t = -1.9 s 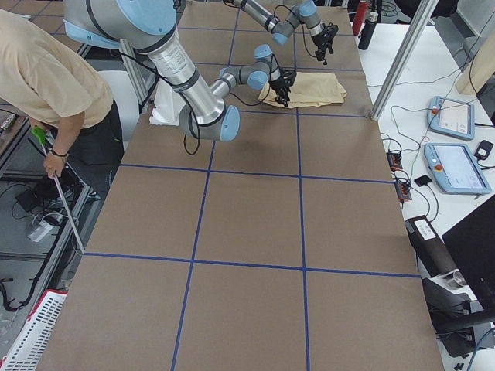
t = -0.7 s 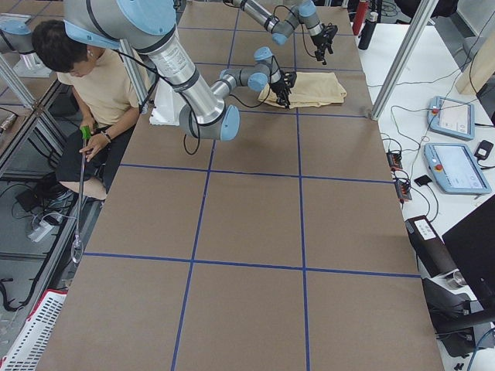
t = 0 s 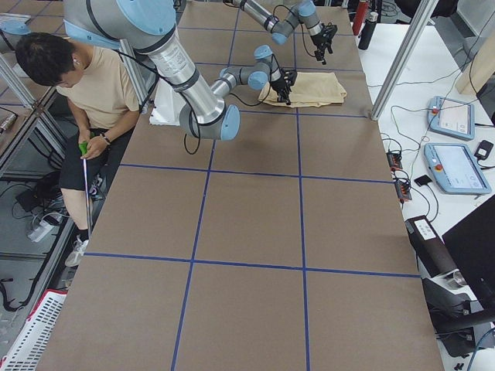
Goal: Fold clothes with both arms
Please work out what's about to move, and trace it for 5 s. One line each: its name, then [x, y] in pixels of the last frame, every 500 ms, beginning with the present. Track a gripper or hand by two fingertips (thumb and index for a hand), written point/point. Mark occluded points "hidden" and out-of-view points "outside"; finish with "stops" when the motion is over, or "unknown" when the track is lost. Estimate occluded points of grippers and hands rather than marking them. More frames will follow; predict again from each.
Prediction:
pale yellow shirt: [305, 90] [294, 100] [287, 107] [286, 109] stops
green-handled reacher tool: [87, 193] [71, 205] [62, 213] [64, 214] [66, 215] [66, 215] [69, 214] [76, 213] [82, 213] [78, 218] [73, 223]
human hand on the left: [87, 143]/[80, 146] [85, 150]/[78, 153] [84, 153]/[77, 158] [85, 152]/[78, 158] [85, 151]/[80, 158] [85, 151]/[80, 158] [86, 154]/[80, 160] [87, 159]/[82, 164] [88, 163]/[83, 167] [86, 166]/[81, 170] [84, 168]/[78, 174]
human hand on the right: [87, 148]/[82, 158] [89, 150]/[85, 158] [90, 152]/[87, 158] outside outside outside outside outside [90, 168]/[90, 177] [87, 169]/[87, 178] [85, 171]/[84, 178]
robot's left gripper: [330, 55]/[324, 65] [330, 55]/[324, 65] [330, 55]/[324, 65] [330, 55]/[324, 65] [330, 55]/[324, 65] [330, 55]/[324, 65] [330, 55]/[323, 65] [329, 55]/[323, 66] [329, 56]/[323, 66] [328, 55]/[322, 65] [320, 55]/[315, 63]
robot's right gripper: [289, 105]/[289, 105] [281, 115]/[281, 115] [267, 125]/[267, 125] [268, 117]/[266, 125] [271, 108]/[267, 119] [269, 113]/[266, 122] [268, 116]/[266, 124] [268, 121]/[267, 129] [266, 135]/[266, 142] [268, 129]/[268, 139] [279, 115]/[278, 128]

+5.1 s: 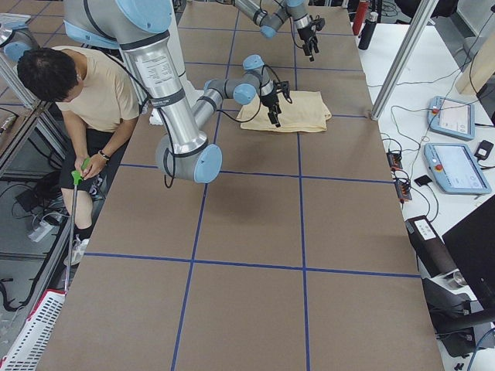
green-handled reacher tool: [73, 224] [73, 227] [73, 230] [76, 232] [81, 232] stops
human hand on the left: [84, 169]/[78, 174] [85, 172]/[79, 177] [86, 175]/[81, 180] [89, 176]/[84, 182] stops
human hand on the right: [85, 171]/[84, 179] [88, 172]/[86, 180] [91, 173]/[89, 182] [94, 175]/[92, 183] [97, 176]/[97, 185] stops
robot's left gripper: [317, 55]/[312, 62] [283, 62]/[281, 68] [255, 80]/[254, 87] [250, 89]/[250, 93] [249, 90]/[250, 94] [247, 91]/[248, 96] [246, 93]/[246, 96] stops
robot's right gripper: [279, 114]/[279, 127] [279, 112]/[278, 125] [278, 112]/[277, 125] [278, 112]/[277, 125] [278, 112]/[277, 125] [278, 112]/[277, 125] [278, 112]/[277, 125] [276, 112]/[274, 125] [264, 110]/[258, 123] [254, 114]/[247, 126] [256, 115]/[249, 124]

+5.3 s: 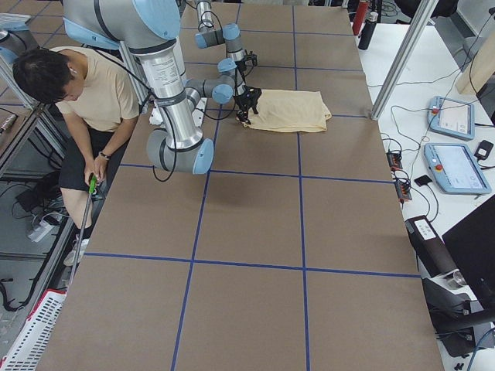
pale yellow shirt: [285, 111] [285, 111] [285, 110] [285, 109] [282, 108] [273, 109] [267, 111] [272, 113] [276, 114] stops
green-handled reacher tool: [81, 232] [78, 232] [74, 232] [75, 233] [73, 236] [59, 249] [48, 260] [43, 264] [40, 263] [40, 251] [47, 230]
human hand on the left: [94, 177]/[88, 184] [90, 176]/[85, 182] [88, 175]/[82, 179] [90, 175]/[83, 179] [88, 178]/[81, 182] [68, 193]/[60, 197] [51, 206]/[42, 210] [43, 211]/[34, 215] [38, 210]/[30, 213] [40, 195]/[32, 197] [51, 167]/[44, 170]
robot's left gripper: [245, 94]/[245, 95] [245, 95]/[245, 95] [245, 95]/[245, 95] [244, 94]/[244, 94] [241, 83]/[241, 83] [232, 64]/[232, 64] [255, 70]/[255, 70] [278, 81]/[278, 81] [286, 83]/[285, 86] [290, 74]/[287, 83] [291, 73]/[287, 82]
robot's right gripper: [256, 114]/[249, 124] [256, 114]/[249, 123] [254, 117]/[252, 121] [254, 118]/[254, 118] [247, 107]/[247, 107] [231, 93]/[231, 93] [257, 98]/[256, 98] [283, 106]/[282, 106] [296, 112]/[294, 116] [297, 98]/[293, 111] [292, 108]/[289, 120]

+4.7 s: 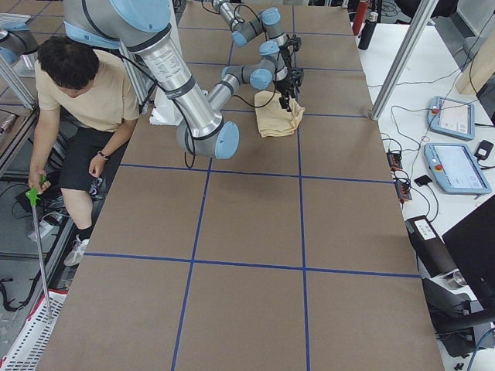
green-handled reacher tool: [40, 247] [50, 221] [56, 208] [57, 215] [58, 223] [59, 228] stops
white long-handled brush: hidden hidden [46, 276] [49, 226] [52, 176] [58, 143] [68, 144] [73, 144] [71, 144] [70, 143] [70, 138]
human hand on the left: [41, 190]/[33, 192] [56, 157]/[49, 160] [65, 138]/[59, 142] [67, 146]/[60, 150] [68, 155]/[61, 158] [70, 159]/[63, 162] stops
human hand on the right: [90, 171]/[94, 177] [90, 186]/[94, 193] [88, 189]/[92, 196] [85, 170]/[86, 179] [81, 151]/[81, 161] [79, 138]/[77, 149] [78, 135]/[77, 147] [78, 135]/[77, 146] [79, 137]/[79, 146] [79, 138]/[80, 144] [79, 134]/[79, 141]
robot's left gripper: [290, 73]/[287, 82] [291, 73]/[287, 82] [291, 73]/[287, 81] [288, 68]/[285, 76] [282, 39]/[277, 47] [289, 3]/[282, 12] outside outside outside stops
robot's right gripper: [294, 99]/[290, 112] [296, 113]/[294, 124] [305, 124]/[305, 134] [312, 119]/[313, 131] [307, 127]/[310, 142] [293, 166]/[298, 186] [248, 225]/[250, 251] [226, 237]/[225, 264] [234, 225]/[234, 251] [232, 229]/[233, 255] [232, 230]/[232, 256]

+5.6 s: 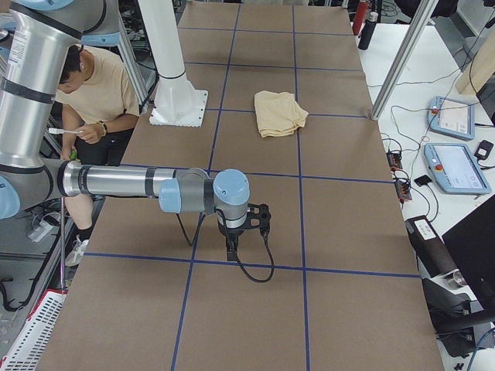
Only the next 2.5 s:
white long-handled brush: [70, 132] [79, 136] [87, 140] [87, 139] [89, 138] [90, 136]
human hand on the right: [78, 130]/[79, 136] [79, 128]/[79, 136] [80, 126]/[79, 137] [81, 128]/[78, 138] [85, 135]/[82, 144] [88, 141]/[86, 149]

